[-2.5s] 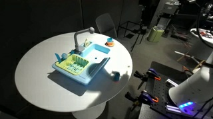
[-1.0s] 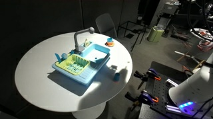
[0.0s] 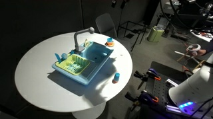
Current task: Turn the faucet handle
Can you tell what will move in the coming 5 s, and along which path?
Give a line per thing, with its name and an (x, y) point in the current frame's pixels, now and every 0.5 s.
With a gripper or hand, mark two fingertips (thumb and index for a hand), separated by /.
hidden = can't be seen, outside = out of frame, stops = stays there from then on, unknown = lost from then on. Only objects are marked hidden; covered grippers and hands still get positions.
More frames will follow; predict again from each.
white VR controller: (194, 49) (188, 52) (180, 56) (182, 61) (182, 67) (186, 70) (190, 67) (192, 58) (191, 58) (188, 58) (186, 60)
operator's hand: (194, 51)/(190, 54) (189, 54)/(185, 56) (181, 58)/(177, 59) (184, 63)/(180, 65) (184, 68)/(182, 70) (187, 70)/(184, 71) (191, 67)/(188, 69) (194, 59)/(191, 62) (193, 59)/(190, 62) (191, 59)/(188, 63) (189, 61)/(187, 64)
gripper: (121, 9)/(113, 8) (115, 10)/(106, 9) (108, 10)/(99, 9) (99, 12)/(89, 12) (93, 18)/(83, 18) (92, 26)/(82, 26) (90, 30)/(78, 30) (89, 31)/(78, 31) (88, 34)/(76, 34) (86, 36)/(74, 35) (86, 37)/(74, 36)

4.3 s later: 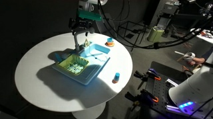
white VR controller: (189, 57) (187, 59) (187, 60) (187, 61) (188, 62) (188, 62) (187, 61) (188, 60) stops
gripper: (86, 36)/(74, 35) (86, 36)/(74, 35) (88, 40)/(77, 38) (88, 41)/(77, 40) (87, 41)/(76, 40) (86, 43)/(74, 41) (85, 43)/(74, 41) (86, 43)/(74, 41) (87, 43)/(75, 41) (85, 45)/(78, 44) (81, 44)/(80, 44)

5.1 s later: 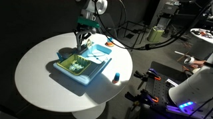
white VR controller: (189, 61) (192, 63) (196, 63) (199, 64) (199, 64) (198, 64) (198, 62) (198, 58) (199, 54) hidden hidden
operator's hand: (193, 62)/(191, 66) (196, 64)/(193, 67) outside outside outside outside (198, 63)/(193, 65) (199, 61)/(194, 63) (199, 57)/(195, 59) outside outside
gripper: (81, 44)/(80, 44) (81, 44)/(80, 44) (80, 44)/(79, 43) (79, 44)/(78, 43) (79, 44)/(78, 44) (84, 46)/(78, 46) (87, 47)/(76, 46) (86, 46)/(74, 44) (83, 41)/(71, 39) (83, 32)/(71, 30) (87, 27)/(75, 26)

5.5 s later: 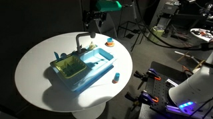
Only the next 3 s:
gripper: (99, 27)/(88, 29) (111, 27)/(100, 32) (118, 30)/(109, 36) (114, 29)/(106, 35) (110, 26)/(101, 32) (112, 25)/(102, 31) (112, 26)/(102, 31)

